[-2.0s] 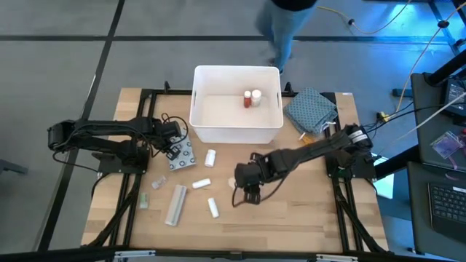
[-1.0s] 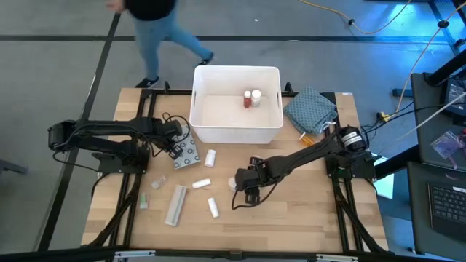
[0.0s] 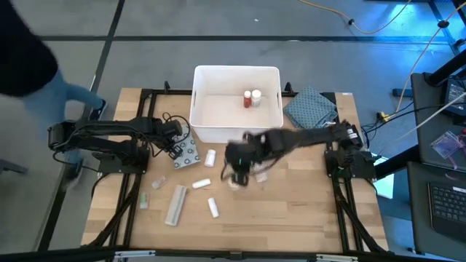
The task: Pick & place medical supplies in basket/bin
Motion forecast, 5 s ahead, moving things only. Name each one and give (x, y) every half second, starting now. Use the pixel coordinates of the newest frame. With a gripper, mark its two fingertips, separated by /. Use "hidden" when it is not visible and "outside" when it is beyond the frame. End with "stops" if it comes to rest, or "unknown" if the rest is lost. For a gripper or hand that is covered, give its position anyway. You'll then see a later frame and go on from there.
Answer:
robot's right gripper: (232, 164)/(234, 157) (241, 94)/(244, 89) (248, 108)/(251, 104) (248, 116)/(251, 112) (247, 117)/(251, 112) (247, 117)/(251, 112) (246, 119)/(251, 113) (243, 111)/(249, 104) (237, 102)/(244, 94) (258, 133)/(267, 125) (273, 159)/(283, 152)

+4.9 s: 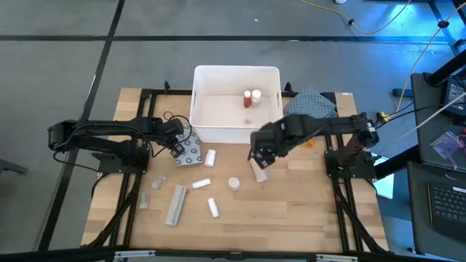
orange pill bottle with white cap: (307, 140) hidden hidden (307, 140) (307, 140) (307, 140) (307, 140) hidden hidden (262, 141) (243, 125)
robot's left gripper: (176, 142)/(176, 142) (176, 142)/(176, 142) (182, 139)/(183, 139) (182, 139)/(182, 139) (182, 139)/(182, 139) (182, 139)/(182, 139) (182, 139)/(182, 139) (183, 141)/(184, 142) (187, 134)/(189, 137) (197, 138)/(192, 145) (214, 144)/(205, 151)
robot's right gripper: (268, 157)/(279, 150) (298, 151)/(309, 146) (296, 148)/(311, 140) (297, 140)/(311, 132) (296, 140)/(310, 132) (301, 145)/(315, 138) (300, 148)/(312, 142) (302, 149)/(308, 146) (290, 157)/(296, 154) (256, 145)/(259, 140) (237, 137)/(238, 131)

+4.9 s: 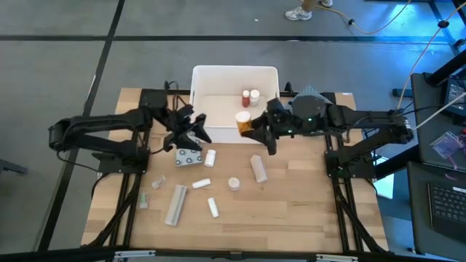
orange pill bottle with white cap: (245, 123) (236, 132) (232, 136) (230, 141) (226, 148) (223, 154) (222, 158) (223, 160) stops
robot's left gripper: (211, 143)/(202, 150) (225, 142)/(216, 148) (227, 138)/(216, 147) (224, 143)/(212, 151) (223, 146)/(214, 154) (223, 151)/(214, 158) (223, 155)/(215, 161) (224, 157)/(217, 162) stops
robot's right gripper: (241, 133)/(242, 127) (231, 144)/(233, 138) (231, 145)/(232, 140) (227, 156)/(229, 151) (223, 163)/(226, 159) (221, 163)/(224, 159) (223, 167)/(225, 163) (224, 168)/(227, 165) (225, 170)/(227, 166) stops

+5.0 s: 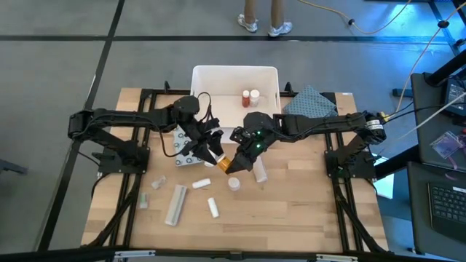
robot's right gripper: (227, 172)/(229, 169) (226, 172)/(228, 169) (226, 172)/(228, 169) (226, 172)/(228, 169) (226, 172)/(228, 169) (226, 170)/(228, 167) (226, 170)/(228, 167) (226, 171)/(228, 167) (227, 171)/(228, 167) (227, 171)/(228, 168) (227, 161)/(229, 154)

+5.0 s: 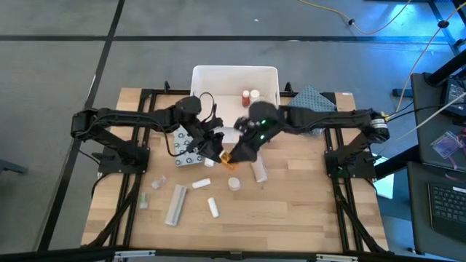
orange pill bottle with white cap: (229, 161) (232, 132) (238, 105) hidden hidden hidden hidden hidden hidden (234, 103) (234, 103)
robot's left gripper: (226, 160)/(221, 163) (231, 131)/(225, 134) (236, 105)/(233, 108) (227, 88)/(229, 95) (226, 90)/(228, 98) (226, 96)/(228, 104) (228, 98)/(230, 106) (230, 98)/(232, 107) (231, 99)/(233, 108) (233, 89)/(236, 99) (233, 62)/(238, 72)
robot's right gripper: (227, 161)/(229, 154) (246, 128)/(250, 118) (254, 118)/(262, 108) (268, 103)/(279, 95) (272, 95)/(284, 88) (275, 89)/(288, 83) (275, 89)/(288, 83) (275, 90)/(287, 83) (274, 90)/(286, 84) (272, 88)/(285, 81) (269, 93)/(281, 85)

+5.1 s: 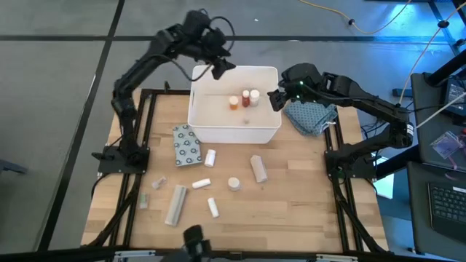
large translucent white bottle: (258, 168) (258, 168) (258, 168) (258, 168) (258, 168) (258, 168) (258, 168) hidden hidden hidden (226, 72)
robot's left gripper: (230, 57)/(234, 68) (208, 61)/(214, 72) (175, 85)/(180, 95) (168, 87)/(173, 97) stops
robot's right gripper: (268, 93)/(280, 86) (264, 112)/(274, 105) (253, 143)/(261, 137) (260, 164)/(268, 159) (253, 171)/(267, 163) (252, 177)/(266, 168) (254, 179)/(268, 170) (255, 179)/(261, 173) (254, 177)/(256, 174) (242, 114)/(244, 111) (227, 84)/(228, 80)

